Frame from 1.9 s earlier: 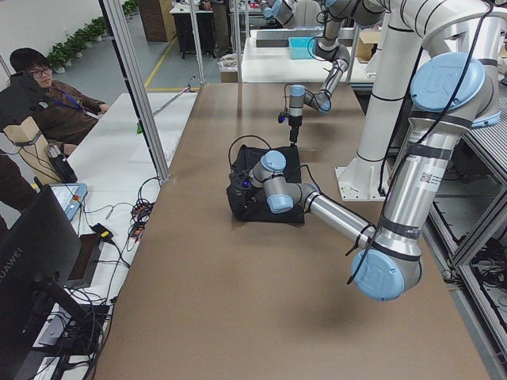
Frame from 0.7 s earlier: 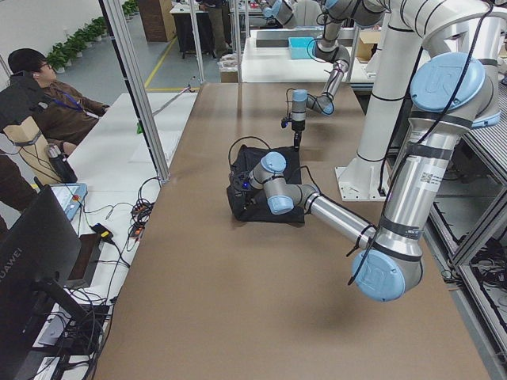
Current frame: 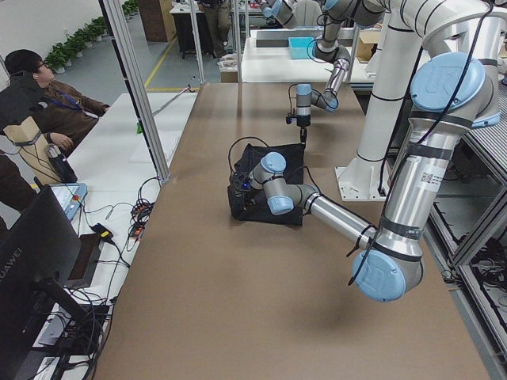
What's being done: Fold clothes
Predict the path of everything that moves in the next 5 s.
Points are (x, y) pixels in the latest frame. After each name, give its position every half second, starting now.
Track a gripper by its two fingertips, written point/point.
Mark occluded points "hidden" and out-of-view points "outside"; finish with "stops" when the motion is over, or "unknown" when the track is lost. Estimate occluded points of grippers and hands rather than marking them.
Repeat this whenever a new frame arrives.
black shirt: (268, 184) (280, 186) stops
left gripper: (242, 210)/(246, 207) (243, 210)/(246, 207) (245, 211)/(249, 208) (248, 211)/(252, 209) (259, 220)/(264, 218) (270, 229)/(276, 228) (281, 238)/(288, 238) (284, 239)/(290, 238) (286, 238)/(292, 237) (288, 231)/(292, 231) (284, 224)/(286, 224)
right gripper: (303, 144)/(304, 144) (322, 146)/(324, 146) (320, 149)/(324, 148) (319, 152)/(323, 150) (311, 150)/(315, 148) (303, 147)/(307, 146) (295, 145)/(299, 143) stops

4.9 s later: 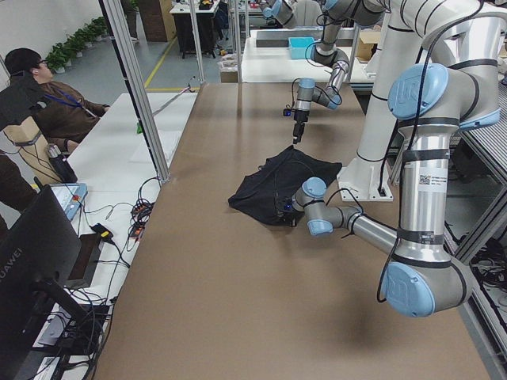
black shirt: (283, 186) (277, 184) (271, 181) (264, 180) (256, 180) stops
left gripper: (290, 226)/(292, 226) (266, 216)/(268, 216) (243, 205)/(244, 205) (223, 197)/(225, 197) (210, 191)/(212, 191) (207, 196)/(210, 197) (208, 205)/(212, 206) (209, 213)/(215, 215) (209, 218)/(215, 220) stops
right gripper: (294, 145)/(298, 143) (293, 144)/(298, 143) (293, 144)/(297, 142) (292, 143)/(297, 142) (291, 143)/(295, 142) (279, 147)/(283, 146) (264, 151)/(268, 152) (248, 156)/(253, 157) (235, 157)/(240, 159) (225, 157)/(230, 159) (223, 158)/(228, 160)

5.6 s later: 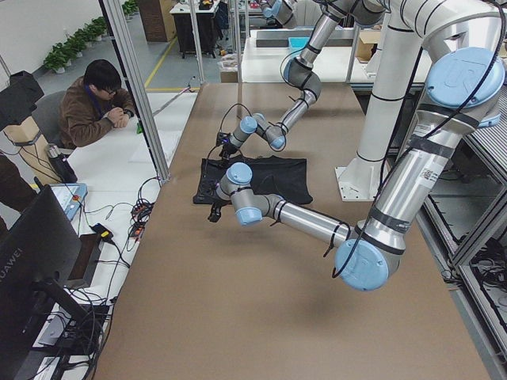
left gripper: (209, 220)/(215, 222) (207, 217)/(214, 219) (205, 213)/(212, 216) (205, 212)/(212, 216) (205, 212)/(212, 215) (205, 211)/(212, 214) (205, 209)/(212, 212) stops
right gripper: (221, 159)/(226, 161) (214, 158)/(219, 159) (216, 151)/(221, 151) (220, 153)/(224, 154) (224, 156)/(228, 157) (227, 157)/(231, 159) (229, 154)/(234, 155) (232, 151)/(237, 152) (237, 149)/(241, 149) (242, 150)/(246, 151) (247, 156)/(251, 156)

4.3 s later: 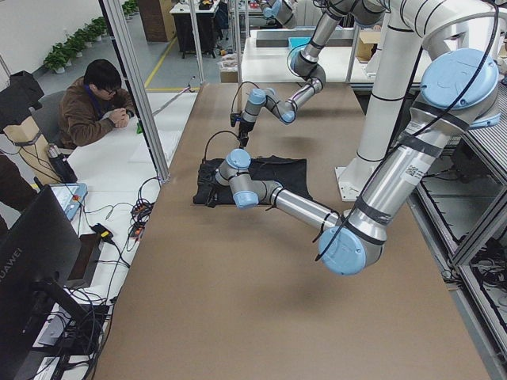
right gripper: (239, 148)/(244, 148) (245, 153)/(249, 154) (250, 158)/(254, 159) (255, 157)/(258, 158) (260, 155)/(263, 155) (267, 154)/(269, 154) (280, 157)/(282, 157) (289, 159)/(292, 159) (291, 158)/(295, 158) (294, 157)/(298, 157) (298, 159)/(302, 159)

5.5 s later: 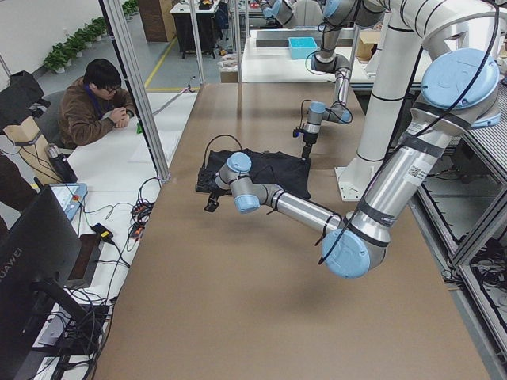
left gripper: (204, 210)/(212, 212) (204, 209)/(212, 212) (204, 209)/(212, 212) (217, 208)/(224, 210) (248, 204)/(255, 206) (275, 204)/(281, 205) (295, 208)/(302, 208) (301, 207)/(306, 207) (304, 206)/(308, 206) (307, 205)/(309, 205) (311, 201)/(314, 201)

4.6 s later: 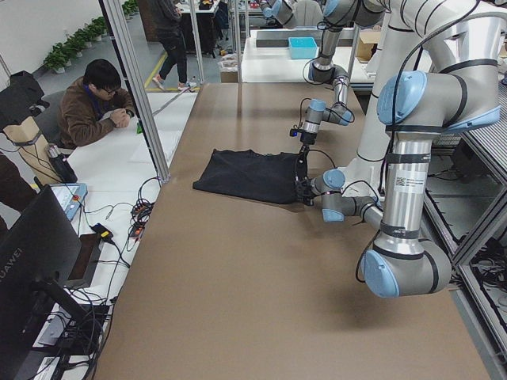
black shirt: (254, 176) (262, 175) (271, 173) (273, 172) (266, 172) (260, 173) (256, 174) (252, 174) stops
left gripper: (307, 204)/(310, 204) (313, 200)/(315, 200) (318, 195)/(321, 195) (318, 188)/(320, 188) (306, 178)/(308, 178) (281, 172)/(283, 172) (265, 172)/(267, 172) (252, 174)/(254, 174) (247, 175)/(249, 175) (242, 175)/(245, 175) (239, 175)/(243, 175)
right gripper: (301, 159)/(303, 159) (310, 152)/(312, 152) (318, 144)/(320, 144) (315, 138)/(317, 138) (295, 135)/(298, 135) (282, 141)/(285, 141) (271, 143)/(273, 143) (260, 144)/(262, 144) (254, 145)/(256, 145) stops

